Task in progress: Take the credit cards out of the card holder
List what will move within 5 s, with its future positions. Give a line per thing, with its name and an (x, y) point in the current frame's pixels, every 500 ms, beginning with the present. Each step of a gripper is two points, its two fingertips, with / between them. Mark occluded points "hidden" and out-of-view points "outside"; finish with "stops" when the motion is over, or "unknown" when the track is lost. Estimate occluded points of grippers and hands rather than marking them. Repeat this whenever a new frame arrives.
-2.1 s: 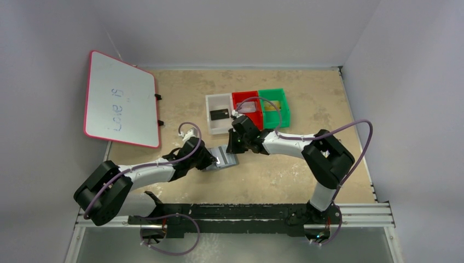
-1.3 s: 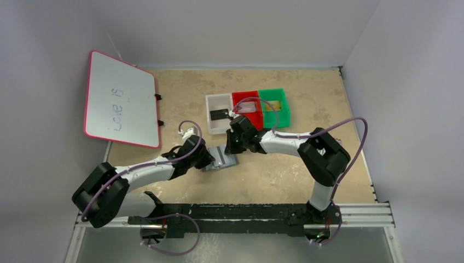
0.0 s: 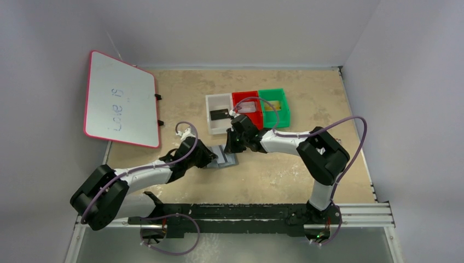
silver card with black stripe: (217, 155) (217, 155) (212, 155) (213, 148) (214, 140) (219, 136) (224, 133) (226, 131) (227, 131) (228, 132) (245, 113)
robot's left gripper: (217, 156)/(217, 156) (216, 156)/(216, 156) (211, 156)/(211, 156) (211, 149)/(211, 149) (212, 143)/(212, 143) (213, 134)/(213, 134) (222, 132)/(222, 132) (223, 135)/(223, 135) (222, 134)/(222, 134) (220, 136)/(223, 136) (209, 134)/(217, 132)
robot's right gripper: (224, 152)/(224, 152) (224, 152)/(224, 152) (224, 151)/(224, 151) (223, 149)/(225, 149) (236, 134)/(243, 135) (236, 132)/(241, 132) (231, 134)/(233, 132) (230, 132)/(230, 131) (232, 132)/(232, 131) (232, 133)/(232, 133) (246, 114)/(246, 114)

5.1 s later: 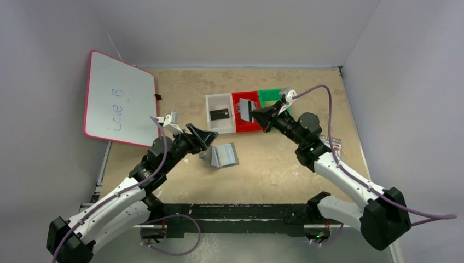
robot's left gripper: (208, 135)/(217, 132) (205, 136)/(216, 133) (195, 137)/(209, 133) (192, 139)/(207, 135) (191, 141)/(205, 136) stops
robot's right gripper: (249, 112)/(249, 112) (256, 105)/(256, 105) (257, 99)/(257, 99) (253, 101)/(253, 101) (247, 102)/(247, 102) (246, 105)/(246, 105) (244, 103)/(244, 103) (245, 103)/(245, 102) (244, 108)/(244, 104) (242, 103)/(242, 101) (243, 114)/(243, 114)

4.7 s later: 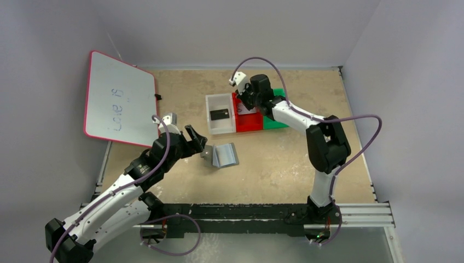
robot's left gripper: (191, 143)/(206, 138) (189, 143)/(204, 137) (189, 143)/(204, 137) (189, 143)/(203, 137) (189, 143)/(203, 137) (188, 143)/(203, 137) (191, 149)/(207, 143) (196, 154)/(211, 150) (201, 156)/(207, 154) (200, 160)/(204, 159) (201, 160)/(203, 159)
robot's right gripper: (241, 100)/(241, 100) (243, 117)/(243, 117) (244, 119)/(244, 119) (244, 115)/(244, 115) (243, 113)/(243, 113) (243, 111)/(244, 111) (243, 109)/(249, 108) (233, 135)/(244, 137) (222, 150)/(227, 151) stops

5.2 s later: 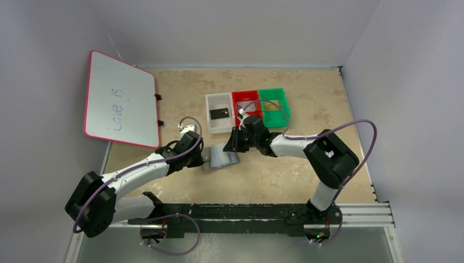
robot's right gripper: (223, 150)/(225, 151) (210, 158)/(213, 158) (209, 152)/(214, 151) (222, 148)/(225, 148) (226, 155)/(231, 155) (224, 152)/(229, 153) (224, 153)/(229, 153) (223, 154)/(227, 155) (224, 154)/(229, 154) stops

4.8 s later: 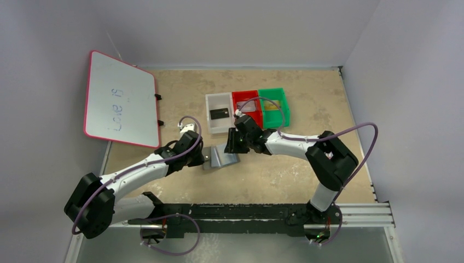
robot's left gripper: (202, 159)/(204, 159) (202, 159)/(204, 159) (202, 160)/(204, 159) (203, 159)/(205, 159) (202, 158)/(204, 158) (200, 157)/(203, 157) (198, 164)/(199, 164) (192, 162)/(199, 159) (190, 161)/(199, 159) (186, 155)/(191, 154) (197, 152)/(202, 150)
robot's right gripper: (224, 151)/(230, 152) (225, 153)/(230, 153) (224, 152)/(227, 152) (212, 151)/(216, 151) (209, 159)/(213, 159) (206, 161)/(210, 162) (209, 162)/(211, 162) (208, 158)/(210, 158) (209, 158)/(210, 158) (208, 158)/(210, 158) (206, 155)/(210, 155)

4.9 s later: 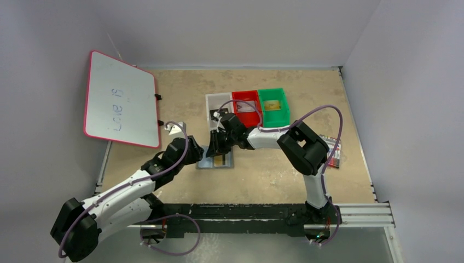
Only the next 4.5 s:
robot's left gripper: (197, 150)/(203, 149) (194, 152)/(197, 151) (181, 152)/(184, 151) (190, 149)/(192, 148) (194, 154)/(195, 154) (196, 154)/(197, 154) (200, 158)/(202, 158) (203, 141)/(208, 140) (215, 147)/(220, 146) (214, 153)/(219, 152)
robot's right gripper: (207, 156)/(210, 156) (206, 152)/(208, 151) (205, 149)/(206, 149) (204, 149)/(206, 149) (202, 149)/(205, 149) (212, 147)/(216, 146) (219, 150)/(224, 150) (220, 150)/(225, 149) (227, 155)/(231, 155) (227, 154)/(230, 154)

